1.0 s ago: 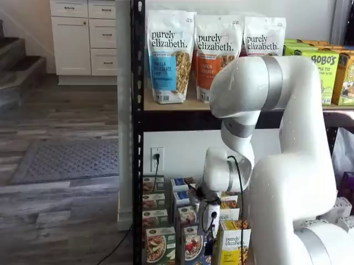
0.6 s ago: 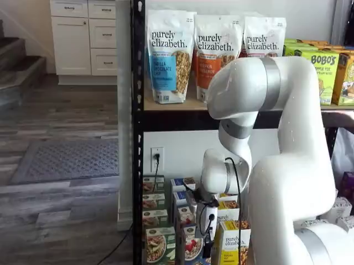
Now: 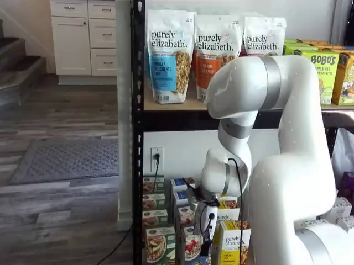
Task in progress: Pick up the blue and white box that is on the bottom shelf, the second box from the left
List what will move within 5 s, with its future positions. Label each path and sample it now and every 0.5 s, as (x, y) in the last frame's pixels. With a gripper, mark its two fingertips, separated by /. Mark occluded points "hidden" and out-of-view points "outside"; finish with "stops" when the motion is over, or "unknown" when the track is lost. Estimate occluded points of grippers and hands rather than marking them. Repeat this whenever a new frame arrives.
robot gripper: (204, 256)/(202, 247) (201, 252)/(200, 244) (199, 247)/(199, 240) (199, 245)/(198, 238) (198, 243)/(197, 237) (197, 243)/(196, 236) (196, 241)/(196, 235) (197, 241)/(197, 235) (198, 243)/(197, 236) (199, 245)/(198, 238) (200, 246)/(198, 239)

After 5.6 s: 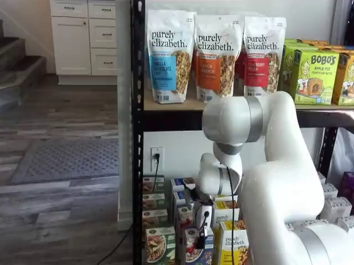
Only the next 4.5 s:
blue and white oatmeal box: (197, 250) (197, 250) (197, 250) (197, 250) (198, 251) (200, 253) (201, 255) (205, 253) (211, 249) (217, 244)
robot gripper: (200, 248)/(199, 241) (199, 249)/(198, 241) (198, 249)/(197, 241) (198, 249)/(197, 241) (198, 250)/(198, 242) (199, 252)/(200, 244) (200, 254)/(202, 246) (204, 251)/(206, 243) (210, 245)/(213, 238) (216, 239)/(219, 232)

